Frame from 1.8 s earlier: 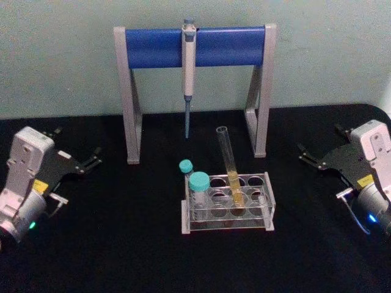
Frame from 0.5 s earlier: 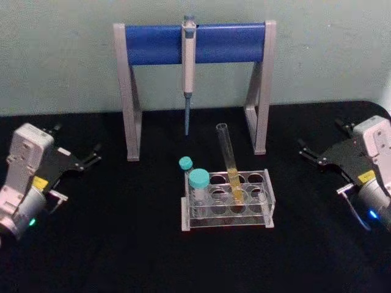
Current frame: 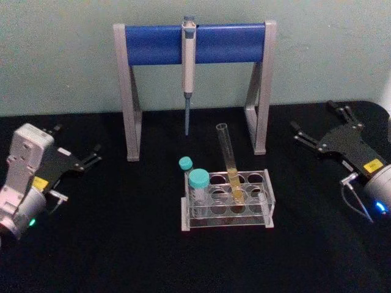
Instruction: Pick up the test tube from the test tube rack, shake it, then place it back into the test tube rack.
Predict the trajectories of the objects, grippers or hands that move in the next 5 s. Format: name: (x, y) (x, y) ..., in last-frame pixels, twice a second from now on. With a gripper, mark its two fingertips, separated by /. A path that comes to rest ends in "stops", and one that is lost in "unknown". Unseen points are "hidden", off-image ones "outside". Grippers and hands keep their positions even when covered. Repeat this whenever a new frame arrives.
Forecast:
glass test tube with yellow liquid: (231, 167) (231, 167) (231, 167) (231, 167) (231, 167) (231, 167) (231, 167) (231, 166) (231, 164) (232, 158) (243, 126)
robot's right gripper: (295, 130)/(329, 110) (253, 149)/(281, 119) (228, 156)/(253, 125) (219, 159)/(242, 132) (217, 158)/(240, 132) (216, 161)/(238, 134) (215, 161)/(237, 134) (220, 154)/(232, 139) (225, 150)/(230, 144) (226, 150)/(231, 143) (240, 114)/(246, 107)

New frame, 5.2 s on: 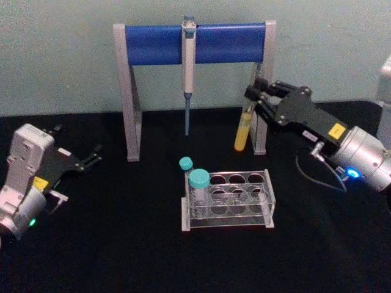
glass test tube with yellow liquid: (249, 107) (251, 103) (254, 99) (261, 120) (283, 107) (260, 97) (264, 131) (283, 119) (263, 100) (258, 120) (259, 118)
robot's right gripper: (252, 93)/(258, 86) (266, 79)/(274, 73) (260, 80)/(267, 74) (262, 112)/(267, 105) (278, 96)/(285, 87) (264, 79)/(270, 74) (268, 107)/(272, 102) (278, 106)/(284, 98) (261, 87)/(268, 80) (261, 103)/(266, 97) (286, 99)/(293, 91)

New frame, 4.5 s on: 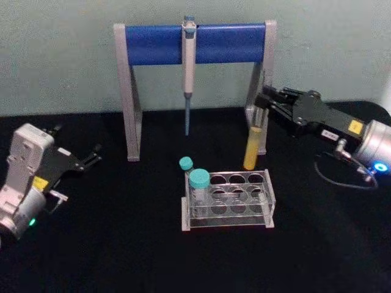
glass test tube with yellow liquid: (258, 120) (259, 118) (259, 117) (260, 115) (285, 114) (277, 99) (268, 100) (259, 104) (252, 109) (248, 124) (243, 139)
robot's right gripper: (261, 103)/(266, 97) (286, 99)/(293, 91) (271, 73)/(278, 66) (264, 101)/(269, 94) (280, 101)/(287, 93) (275, 81)/(283, 75) (269, 82)/(276, 76) (260, 89)/(267, 82) (253, 96)/(259, 90) (248, 111)/(253, 104) (242, 123)/(247, 116)

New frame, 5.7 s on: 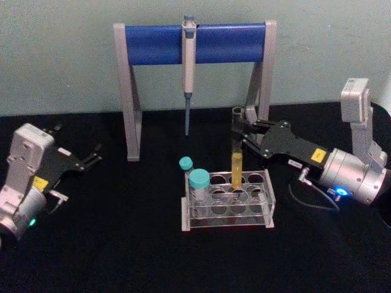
glass test tube with yellow liquid: (237, 148) (235, 156) (234, 163) (234, 169) (234, 169) (233, 168) stops
robot's right gripper: (235, 135)/(240, 129) (233, 142)/(238, 136) (231, 148)/(236, 142) (230, 152)/(235, 146) (231, 153)/(235, 146) (230, 153)/(236, 145) (224, 159)/(239, 139) (222, 163)/(242, 136) (255, 114)/(284, 91) (288, 131)/(326, 115) (288, 159)/(324, 144)

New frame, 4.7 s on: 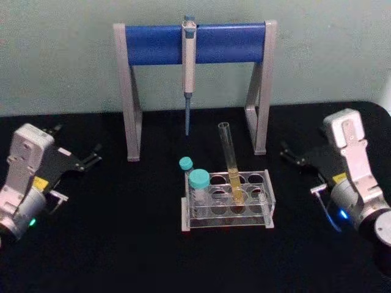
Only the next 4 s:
robot's right gripper: (287, 151)/(323, 135) (288, 159)/(323, 144) stops

